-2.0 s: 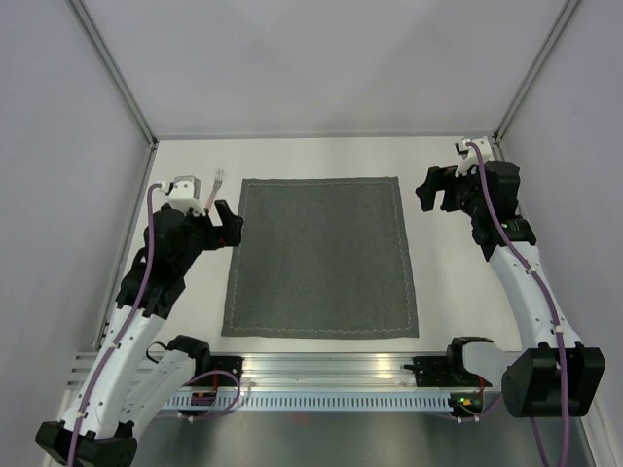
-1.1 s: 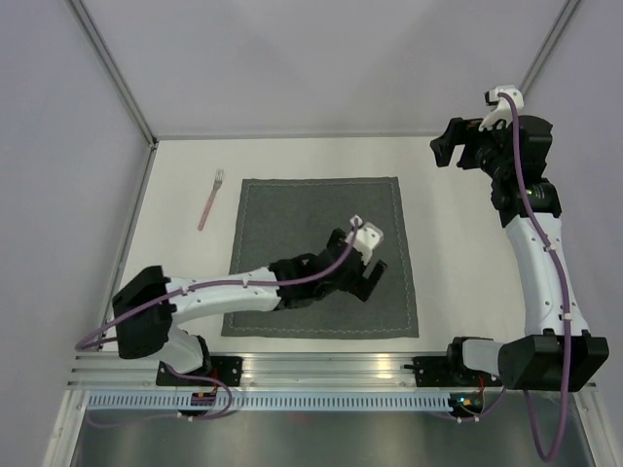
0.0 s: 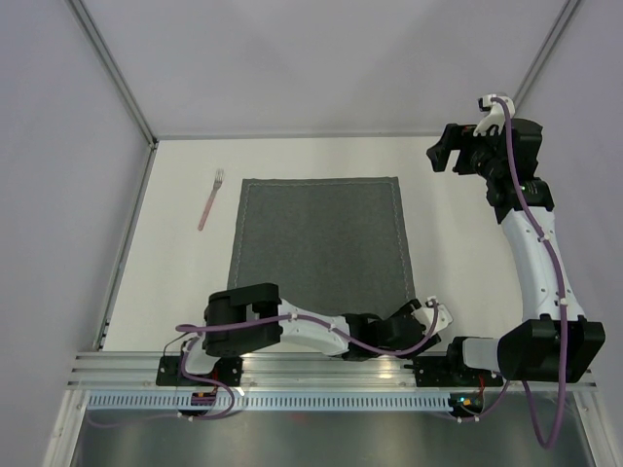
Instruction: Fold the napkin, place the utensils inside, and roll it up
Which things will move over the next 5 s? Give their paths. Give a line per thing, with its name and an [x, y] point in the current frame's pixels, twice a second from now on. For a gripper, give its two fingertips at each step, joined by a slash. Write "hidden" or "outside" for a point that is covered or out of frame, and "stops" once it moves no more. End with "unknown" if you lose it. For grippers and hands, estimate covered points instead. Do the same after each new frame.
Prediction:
gray cloth napkin: [320, 258] [320, 258] [320, 258] [320, 258] [322, 260] [325, 263] [320, 259] [307, 251] [300, 243] [297, 239] [295, 236]
robot's left gripper: [417, 320]/[428, 339] [412, 329]/[420, 344] [416, 333]/[418, 337] [416, 333]/[416, 333] [419, 336]/[419, 336] [426, 332]/[426, 332] [390, 275]/[390, 275] [336, 220]/[336, 220] [300, 189]/[300, 189] [285, 178]/[285, 178] [274, 170]/[274, 170]
robot's right gripper: [430, 150]/[463, 148] [428, 152]/[461, 150] [428, 153]/[460, 150] [427, 153]/[459, 150] [427, 153]/[459, 150] [427, 153]/[459, 150] [426, 153]/[458, 151] [423, 155]/[454, 152] stops

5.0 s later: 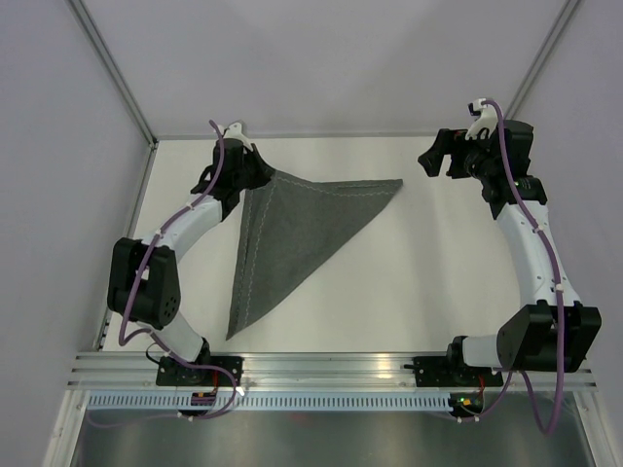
robot's left gripper: [273, 170]/[273, 170] [265, 172]/[265, 172] [260, 167]/[260, 167] [258, 168]/[258, 168] [256, 166]/[256, 166] [255, 169]/[255, 169] [256, 173]/[256, 173] [250, 173]/[262, 168] [209, 187]/[224, 179] [197, 206]/[212, 199] [198, 206]/[213, 201]

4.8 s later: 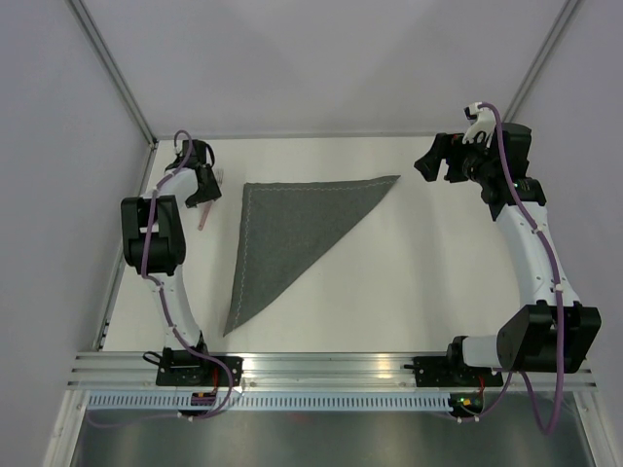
pink-handled fork: [211, 198] [211, 198] [209, 198] [261, 182] [299, 217] [315, 244] [317, 250] [317, 251] [318, 250] [320, 248] [322, 245]
robot's left gripper: [197, 206]/[213, 200] [205, 203]/[213, 200] [210, 200]/[210, 200] [255, 177]/[255, 177] [306, 230]/[306, 230] [317, 248]/[317, 248] [318, 251]/[318, 251] [319, 252]/[319, 252] [320, 251]/[320, 251] [320, 249]/[320, 249] [324, 245]/[324, 245]

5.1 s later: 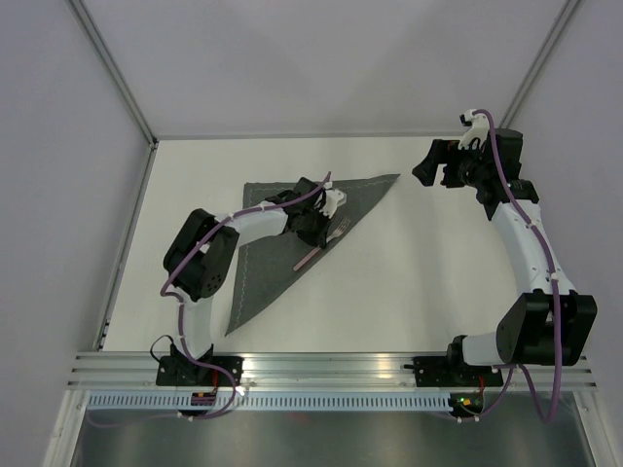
robot's left gripper: [324, 245]/[324, 245] [321, 241]/[331, 248] [323, 209]/[337, 218] [309, 215]/[325, 224] [305, 220]/[321, 228] [305, 217]/[321, 226] [306, 216]/[322, 225] [306, 218]/[322, 227] [301, 216]/[318, 223] [289, 196]/[309, 200] [286, 196]/[307, 200]
robot's right gripper: [415, 170]/[443, 168] [415, 170]/[443, 168] [403, 173]/[425, 179] [395, 179]/[411, 190] [394, 171]/[406, 180] [393, 170]/[401, 178] [392, 175]/[395, 179] [387, 171]/[388, 172] [377, 154]/[378, 154] [333, 185]/[333, 185] [310, 213]/[310, 213]

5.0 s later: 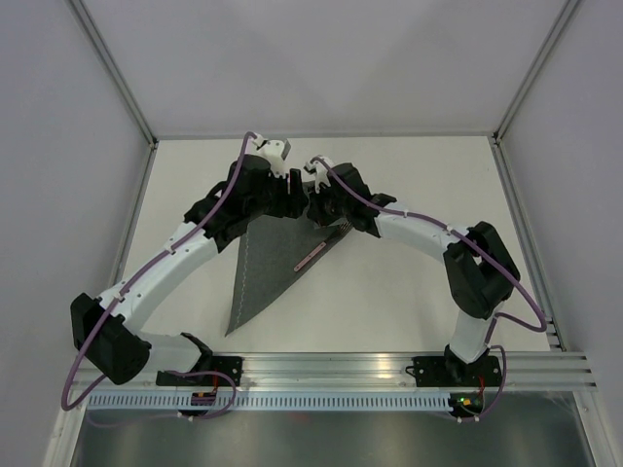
robot's left gripper: [286, 196]/[307, 200] [285, 196]/[306, 200] [271, 188]/[295, 190] [264, 182]/[290, 182] [261, 162]/[288, 160] [262, 160]/[289, 158] [257, 148]/[285, 145] [253, 148]/[282, 146] [248, 144]/[277, 141] [192, 144]/[222, 138] [180, 166]/[209, 159]
robot's right gripper: [309, 214]/[309, 214] [303, 221]/[303, 221] [298, 231]/[298, 231] [296, 235]/[297, 234] [287, 251]/[291, 247] [286, 255]/[295, 246] [284, 262]/[291, 253] [290, 272]/[295, 266] [291, 276]/[295, 270] [260, 310]/[260, 301] [247, 338]/[245, 318]

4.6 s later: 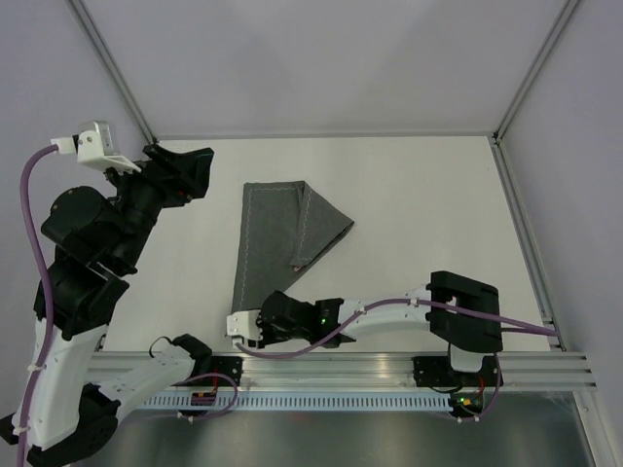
gray cloth napkin: [281, 240] [281, 240] [281, 240] [281, 240] [281, 240] [281, 240] [281, 240] [284, 236] [286, 231] [288, 227] [290, 224]
robot's left gripper: [182, 154]/[212, 147] [180, 167]/[210, 160] [182, 170]/[212, 163] [186, 171]/[217, 163] [189, 171]/[220, 164] [190, 171]/[220, 163] [192, 169]/[222, 162] [200, 168]/[231, 160] [207, 166]/[238, 159] [210, 161]/[242, 155] [213, 160]/[245, 154]
robot's right gripper: [258, 328]/[257, 316] [246, 339]/[242, 319] [241, 346]/[238, 329] [235, 345]/[231, 329] [232, 340]/[229, 325] [230, 336]/[229, 331] [229, 324]/[229, 324] [236, 286]/[236, 286] [264, 244]/[264, 244] [292, 212]/[292, 212] [308, 199]/[308, 199]

